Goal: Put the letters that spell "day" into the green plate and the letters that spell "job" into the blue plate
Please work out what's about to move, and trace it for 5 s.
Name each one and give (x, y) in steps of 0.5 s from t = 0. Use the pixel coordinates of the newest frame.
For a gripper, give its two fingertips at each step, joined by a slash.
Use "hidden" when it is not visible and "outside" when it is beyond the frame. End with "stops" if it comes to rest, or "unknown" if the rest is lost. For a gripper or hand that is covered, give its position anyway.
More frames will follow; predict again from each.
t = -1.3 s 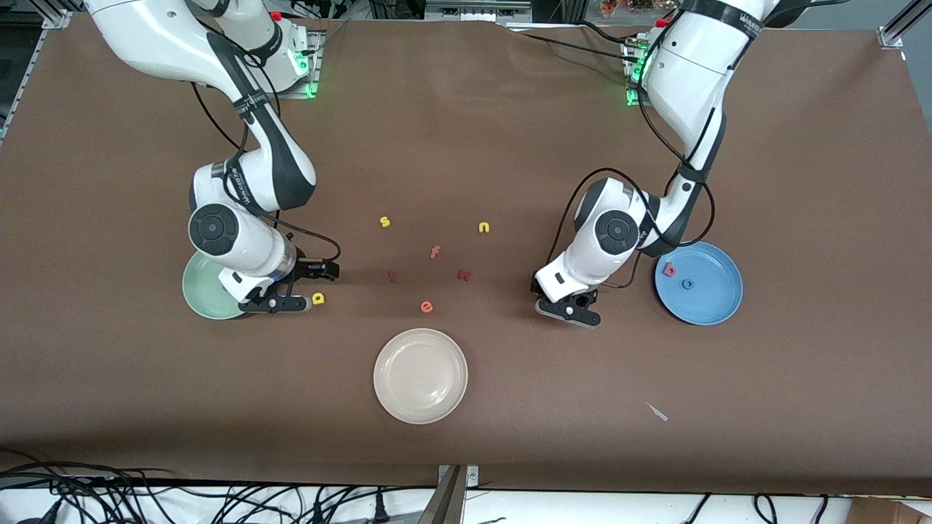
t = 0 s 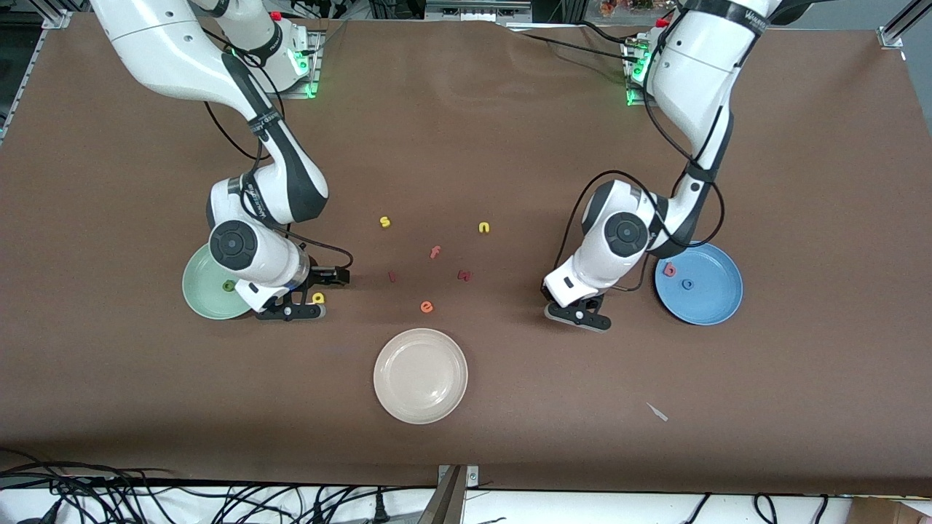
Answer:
yellow letter d: (317, 298) (317, 298) (317, 298) (317, 298) (317, 298) (317, 298) hidden hidden (236, 295) stops
robot's left gripper: (556, 304)/(562, 306) (662, 292)/(668, 294) (728, 258)/(741, 264) (709, 249)/(748, 267) (728, 220)/(775, 241) (795, 142)/(857, 164) (803, 147)/(865, 170) (787, 145)/(849, 159) (781, 145)/(844, 155) (782, 147)/(846, 157) (786, 159)/(849, 169)
robot's right gripper: (302, 283)/(340, 282) (300, 292)/(338, 289) (301, 299)/(335, 294) (306, 300)/(333, 296) (311, 301)/(326, 299) (313, 301)/(324, 299) (287, 296)/(299, 294) (239, 285)/(251, 283) (218, 283)/(251, 278) (221, 268)/(264, 262) (211, 245)/(257, 237)

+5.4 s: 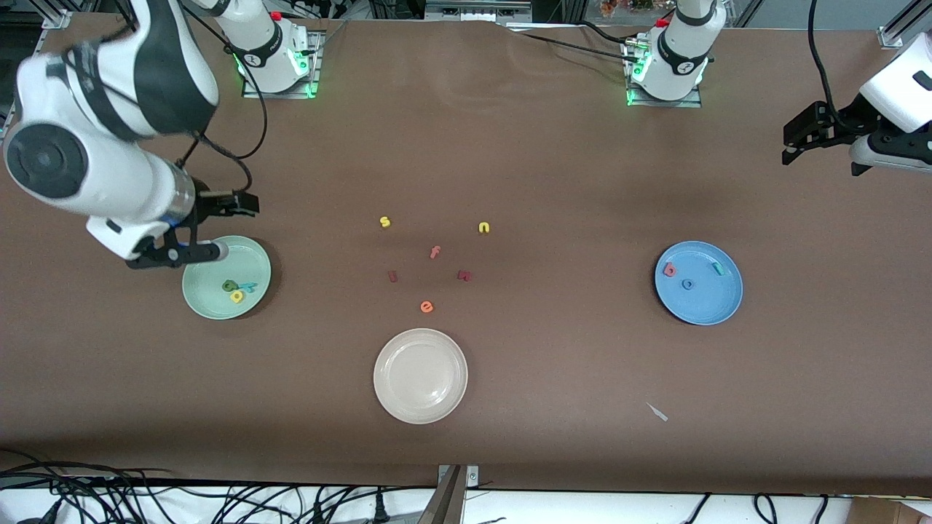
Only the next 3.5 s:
robot's right gripper: (198, 216)/(249, 211) (136, 170)/(195, 167) (104, 169)/(160, 172) stops

